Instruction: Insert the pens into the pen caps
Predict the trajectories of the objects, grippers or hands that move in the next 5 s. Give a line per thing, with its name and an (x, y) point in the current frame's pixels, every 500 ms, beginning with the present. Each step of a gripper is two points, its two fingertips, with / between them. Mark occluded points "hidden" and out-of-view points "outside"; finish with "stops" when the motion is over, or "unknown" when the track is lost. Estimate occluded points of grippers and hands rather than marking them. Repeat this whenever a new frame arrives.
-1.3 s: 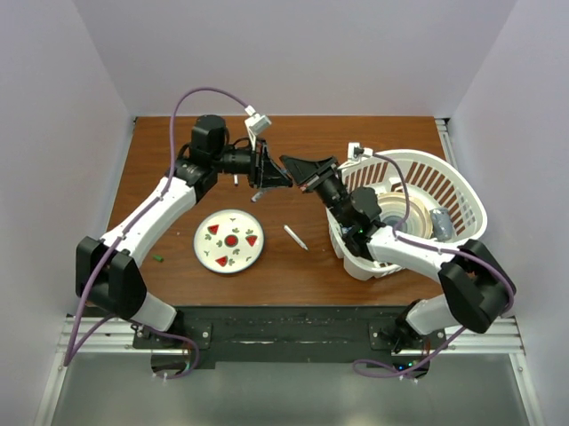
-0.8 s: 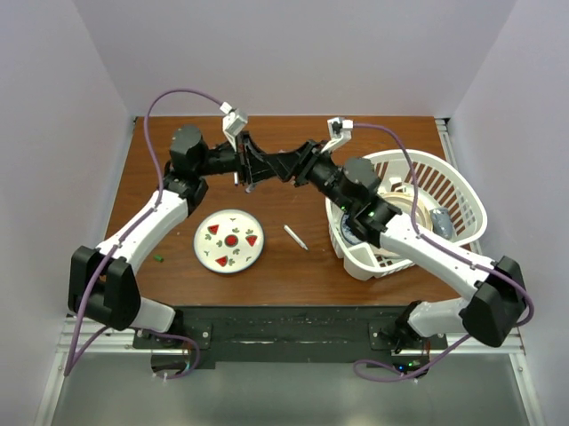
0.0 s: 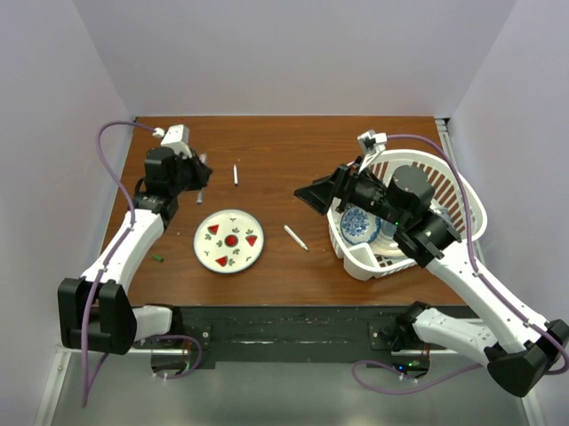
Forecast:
blue pen with translucent cap: (201, 178) (215, 182) (229, 186) (242, 189) (246, 191) (251, 194) (254, 200) (260, 210) (268, 222) (276, 237) (277, 248)
robot's left gripper: (207, 170)/(210, 170) (224, 188)/(226, 188) (248, 169)/(249, 170) (255, 173)/(256, 174) (256, 173)/(260, 177) (253, 160)/(259, 167) (255, 157)/(256, 159) (249, 164)/(256, 169) (206, 154)/(232, 159) (181, 166)/(213, 168) (179, 169)/(211, 170)
robot's right gripper: (295, 191)/(312, 182) (286, 211)/(300, 204) (255, 225)/(261, 218) (238, 220)/(242, 215) (240, 213)/(240, 213) (247, 218)/(247, 217) (250, 223)/(251, 223) (255, 229)/(255, 228) (268, 237)/(268, 237) (278, 258)/(279, 257) (278, 268)/(279, 268)

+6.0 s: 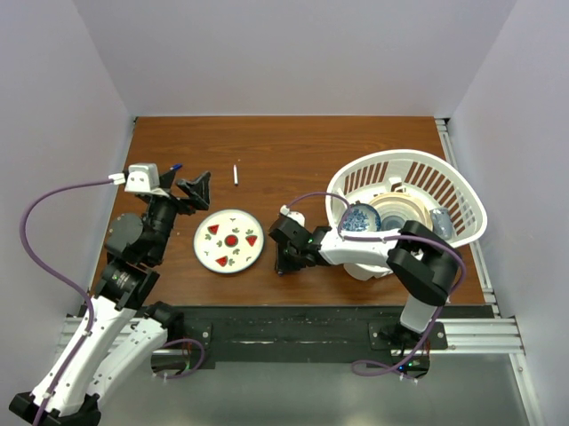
white marker with green tip: hidden hidden hidden (296, 238) (296, 238) (294, 236) (289, 226) (283, 207) (284, 196) (284, 192) (284, 191)
robot's left gripper: (175, 169)/(207, 171) (175, 170)/(207, 171) (176, 171)/(209, 172) (177, 172)/(209, 173) (173, 173)/(205, 172) (173, 173)/(204, 172) (187, 178)/(216, 180) (226, 187)/(248, 193) (263, 190)/(275, 200) (276, 195)/(281, 202) (282, 197)/(285, 201)
robot's right gripper: (278, 268)/(281, 268) (279, 270)/(287, 269) (284, 234)/(292, 232) (282, 223)/(290, 219) (285, 226)/(293, 222) (286, 228)/(290, 226) (284, 207)/(284, 207) (283, 179)/(283, 179) (287, 179)/(287, 179) stops

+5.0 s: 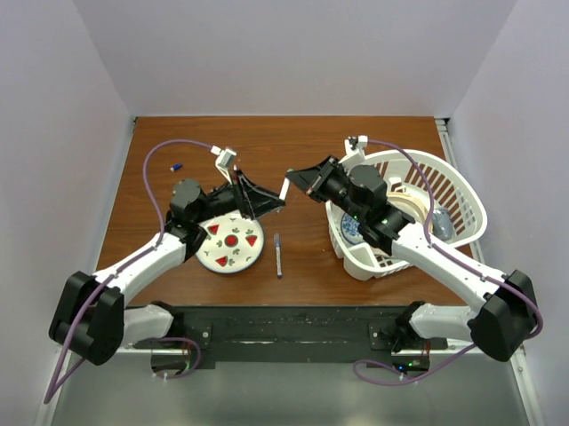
white marker with green tip: (284, 191) (287, 193) (286, 204) (284, 218) (284, 221) (284, 222) (281, 233) (279, 238) (276, 219) (268, 215) (267, 212)
robot's left gripper: (281, 197)/(285, 201) (284, 198)/(284, 198) (282, 207)/(282, 207) (279, 224)/(279, 225) (279, 228)/(279, 228) (280, 227)/(280, 227) (281, 197)/(282, 197) (243, 161)/(252, 161) (247, 184)/(255, 194) (271, 201)/(272, 204) (273, 198)/(273, 199)
robot's right gripper: (288, 175)/(288, 175) (291, 174)/(291, 174) (303, 198)/(315, 187) (294, 224)/(301, 202) (289, 227)/(290, 209) (284, 220)/(284, 218) (282, 237)/(282, 237) (279, 244)/(279, 243) (274, 223)/(274, 223) (266, 221)/(266, 221) (258, 224)/(258, 224)

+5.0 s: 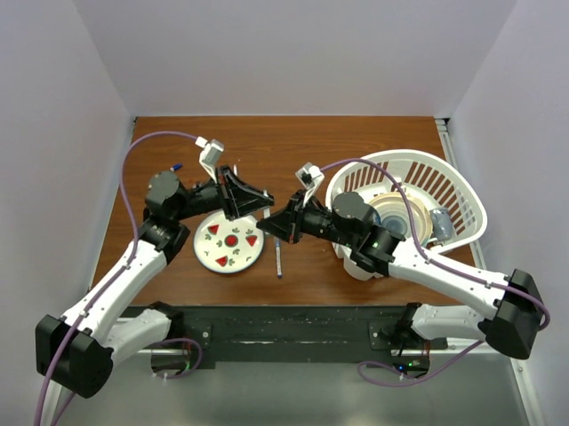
white marker with green tip: (267, 212) (286, 214) (297, 220) (296, 228) (295, 228) (295, 228) (296, 228) (284, 230) (265, 231) (256, 230) (254, 229)
green pen cap: hidden hidden (158, 258) hidden hidden (158, 258) (162, 251) (206, 203) (236, 191) (245, 192) (247, 195)
robot's left gripper: (273, 198)/(273, 199) (248, 185)/(267, 185) (173, 239)/(189, 220) (153, 262)/(162, 246) (155, 259)/(160, 249) (155, 259)/(157, 254) (159, 253)/(159, 253) (204, 193)/(204, 193) (241, 186)/(241, 186) (244, 188)/(244, 188) (247, 191)/(247, 191)
robot's right gripper: (258, 224)/(259, 223) (279, 226)/(281, 226) (291, 234)/(293, 233) (288, 240)/(289, 239) (288, 240)/(289, 238) (289, 239)/(290, 238) (289, 239)/(290, 238) (280, 244)/(281, 243) (254, 244)/(255, 243) (248, 243)/(249, 242) (247, 241)/(247, 240)

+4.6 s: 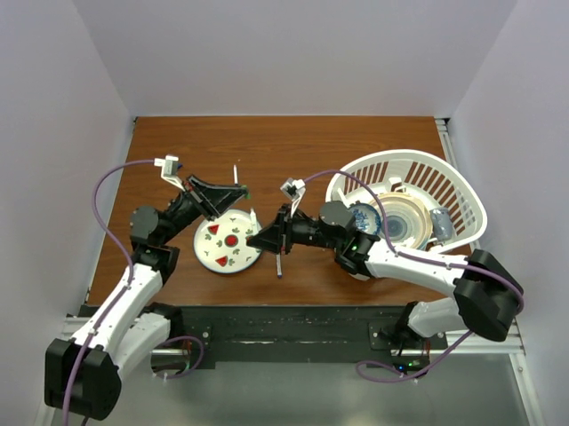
green pen cap: (246, 192) (247, 196) (247, 199) (245, 198) (245, 199) (246, 205) (247, 208) (248, 202) (251, 205) stops
robot's left gripper: (245, 188)/(245, 188) (247, 192)/(247, 192) (245, 195)/(245, 195) (244, 193)/(244, 193) (244, 194)/(244, 194) (244, 199)/(244, 199) (247, 207)/(247, 207) (241, 189)/(249, 197) (247, 185)/(250, 199) (249, 186)/(250, 197) (251, 189)/(251, 193)

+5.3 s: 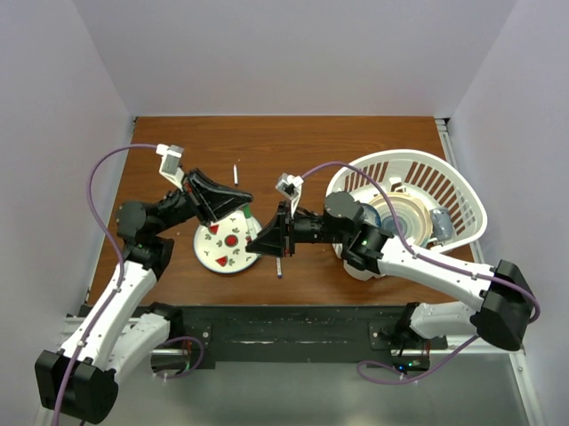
white marker with green tip: (252, 232) (251, 219) (252, 217) (252, 218) (252, 219) (252, 223) (249, 224) (251, 220) (252, 218) (252, 212) (257, 201)
green pen cap: (246, 210) (246, 197) (246, 194) (247, 196) (247, 198) (245, 201) (241, 201) (245, 198) (246, 197) (248, 190) (253, 180)
robot's left gripper: (251, 196)/(251, 196) (252, 212)/(252, 213) (242, 178)/(247, 191) (245, 170)/(251, 178) (250, 179)/(253, 185) (252, 191)/(252, 191) (245, 191)/(245, 192) (251, 190)/(252, 190) (252, 192)/(252, 192) (254, 185)/(254, 185) (263, 169)/(264, 170)
robot's right gripper: (247, 246)/(247, 245) (243, 233)/(244, 231) (244, 232)/(245, 231) (245, 235)/(246, 233) (245, 235)/(246, 233) (246, 236)/(247, 235) (244, 233)/(245, 231) (248, 229)/(249, 227) (250, 228)/(251, 226) (246, 225)/(246, 223) (254, 210)/(255, 208)

